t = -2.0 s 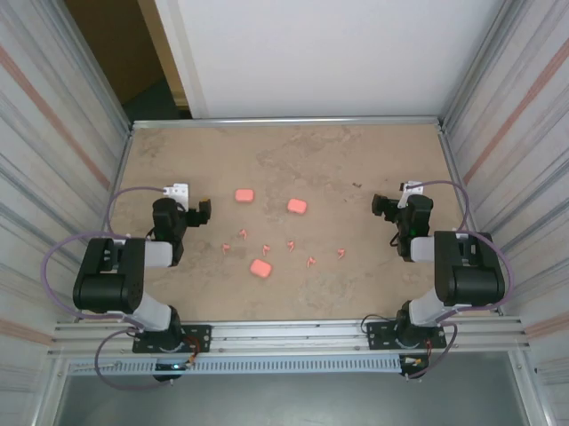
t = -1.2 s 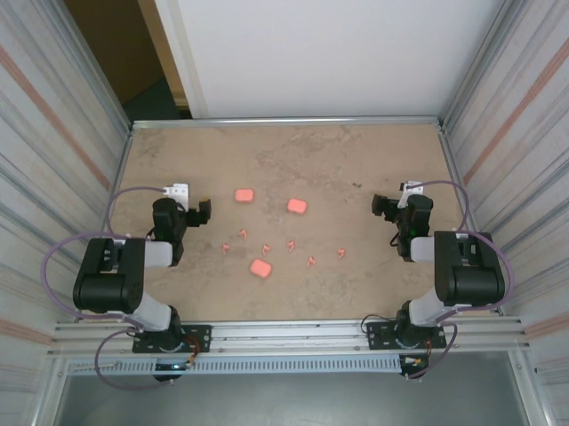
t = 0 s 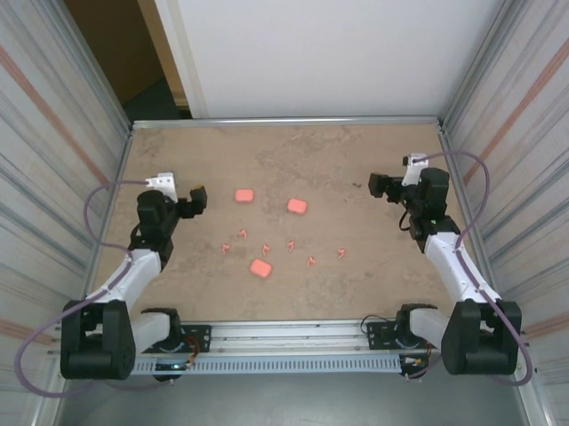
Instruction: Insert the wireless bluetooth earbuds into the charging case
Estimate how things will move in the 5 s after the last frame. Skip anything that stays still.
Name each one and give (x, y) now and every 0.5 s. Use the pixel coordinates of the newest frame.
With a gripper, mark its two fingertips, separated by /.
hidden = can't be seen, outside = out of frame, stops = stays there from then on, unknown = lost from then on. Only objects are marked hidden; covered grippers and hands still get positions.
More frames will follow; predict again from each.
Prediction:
pink charging case: (297, 206) (297, 206) (297, 206) (297, 206) (297, 206) (297, 206) (295, 207) (299, 206) (291, 205) (283, 205) (283, 206)
robot's left gripper: (169, 190)/(199, 188) (186, 207)/(210, 198) (194, 213)/(215, 202) (195, 217)/(215, 206) (195, 219)/(215, 207) (195, 219)/(215, 207) (194, 220)/(215, 208) (200, 220)/(219, 210) (227, 207)/(239, 203) (257, 205)/(266, 207) (271, 206)/(277, 209)
robot's right gripper: (375, 175)/(406, 174) (326, 189)/(352, 179) (297, 214)/(316, 197) (293, 220)/(305, 200) (294, 220)/(303, 200) (296, 219)/(303, 203) (299, 215)/(303, 206) (301, 215)/(305, 205) (293, 210)/(296, 198) (287, 213)/(291, 199) (287, 214)/(290, 201)

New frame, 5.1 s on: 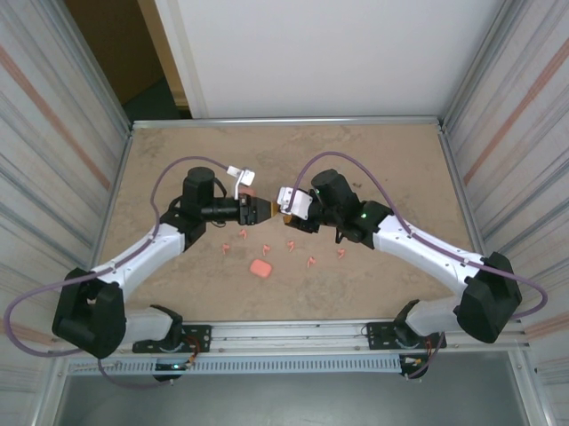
pink charging case: (284, 206) (284, 206) (281, 204) (277, 201) (277, 199) (284, 200) (284, 200) (283, 199) (283, 198) (282, 197) (277, 196)
robot's right gripper: (286, 215)/(290, 201) (286, 215)/(290, 201) (287, 216)/(290, 202) (291, 219)/(301, 194) (300, 223)/(317, 201) (300, 214)/(311, 195) (292, 204)/(300, 191) (293, 199)/(301, 189) (293, 192)/(301, 183) (293, 186)/(301, 178) (314, 185)/(324, 176)

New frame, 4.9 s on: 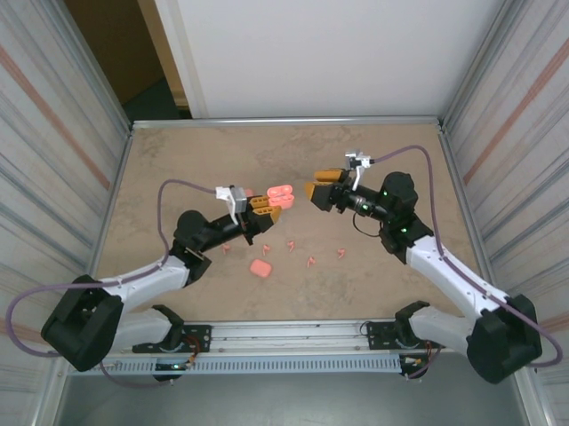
pink charging case: (281, 197) (266, 193) (257, 193) (259, 198) (259, 200) (260, 203) (259, 204) (259, 204) (260, 205) (260, 205) (264, 207)
pink earbud: (266, 249) (266, 249) (266, 249) (266, 249) (266, 249) (266, 249) (266, 249) (266, 249) (265, 251) hidden (290, 223)
robot's left gripper: (277, 204)/(280, 209) (264, 200)/(267, 204) (255, 200)/(259, 205) (256, 205)/(260, 211) (256, 207)/(259, 213) (257, 210)/(260, 216) (256, 211)/(259, 217) (255, 211)/(259, 217) (256, 211)/(259, 218) (256, 212)/(260, 218) (260, 213)/(264, 219)
robot's right gripper: (306, 184)/(316, 175) (322, 200)/(335, 195) (324, 223)/(340, 222) (317, 238)/(332, 238) (291, 242)/(304, 239) (262, 244)/(272, 239) (259, 249)/(267, 244) (260, 249)/(266, 245) (263, 249)/(266, 246) (272, 245)/(274, 243) (291, 219)/(294, 216)

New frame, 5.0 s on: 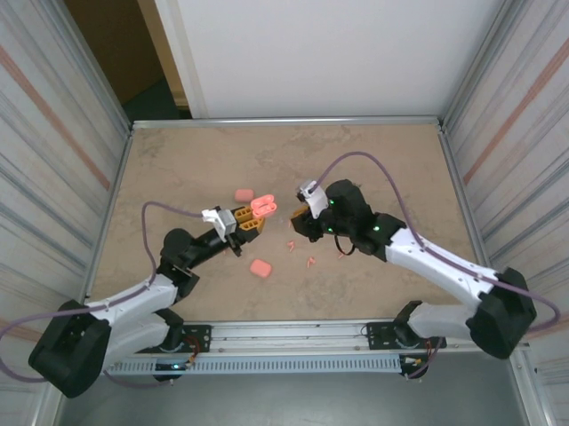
pink earbud: (290, 223) (297, 210) (280, 206) (271, 206) (270, 207) (269, 208) (269, 208) (268, 206) (265, 204) stops
robot's left gripper: (260, 213)/(264, 219) (267, 213)/(270, 218) (271, 212)/(274, 217) (272, 211)/(274, 217) (272, 211)/(275, 217) (272, 211)/(275, 217) (272, 211)/(274, 216) (270, 208)/(273, 213) (267, 207)/(270, 212) (264, 206)/(267, 211) (261, 208)/(264, 213)
robot's right gripper: (291, 218)/(294, 215) (299, 207)/(303, 203) (281, 201)/(284, 197) (270, 203)/(273, 199) (270, 201)/(273, 197) (270, 205)/(273, 200) (263, 208)/(274, 192) (280, 194)/(305, 171) (305, 192)/(331, 181) (323, 202)/(350, 201) (322, 221)/(349, 221)

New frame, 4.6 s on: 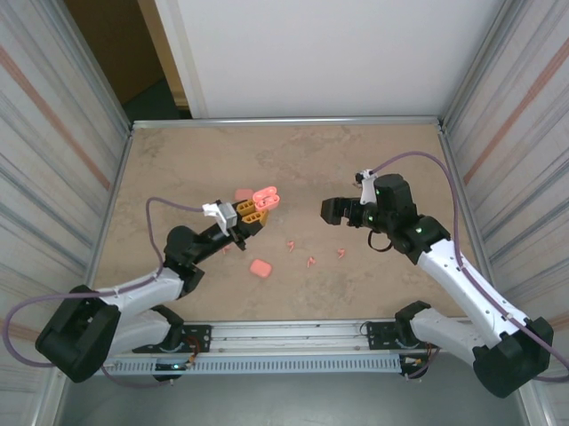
robot's right gripper: (324, 206)/(351, 205) (321, 224)/(347, 223) (309, 240)/(331, 238) (296, 240)/(314, 238) (290, 240)/(304, 239) (286, 240)/(298, 239) (284, 240)/(295, 239) stops

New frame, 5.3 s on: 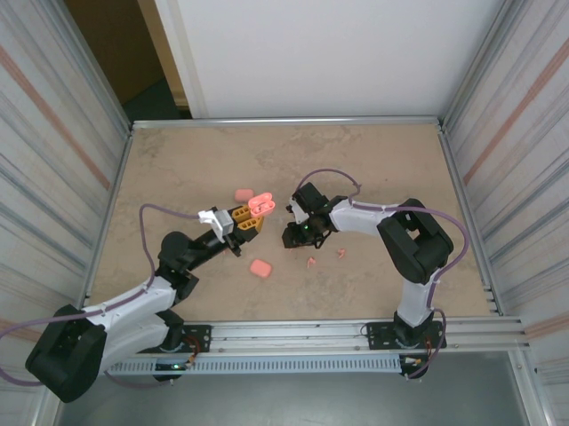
pink charging case: (261, 205) (261, 205) (265, 207) (268, 209) (276, 209) stops
pink earbud: (258, 210) (258, 210) (261, 212) (264, 214) (270, 212) stops
pink earbud: (291, 245) (290, 246) (298, 228) (306, 211) (307, 200) (295, 200) (289, 201) (286, 202) (285, 205) (285, 208) (285, 210)
robot's left gripper: (259, 212)/(262, 217) (259, 212)/(262, 217) (259, 212)/(262, 217) (264, 216)/(267, 221) (272, 215)/(274, 221) (276, 215)/(278, 221) stops
robot's right gripper: (286, 244)/(293, 243) (289, 245)/(292, 244) (293, 233)/(297, 231) (307, 213)/(310, 209) (310, 204)/(313, 199) (296, 203)/(299, 197) (291, 204)/(294, 198) (289, 204)/(291, 198) (290, 206)/(292, 200) (288, 211)/(292, 200) (295, 210)/(307, 186)

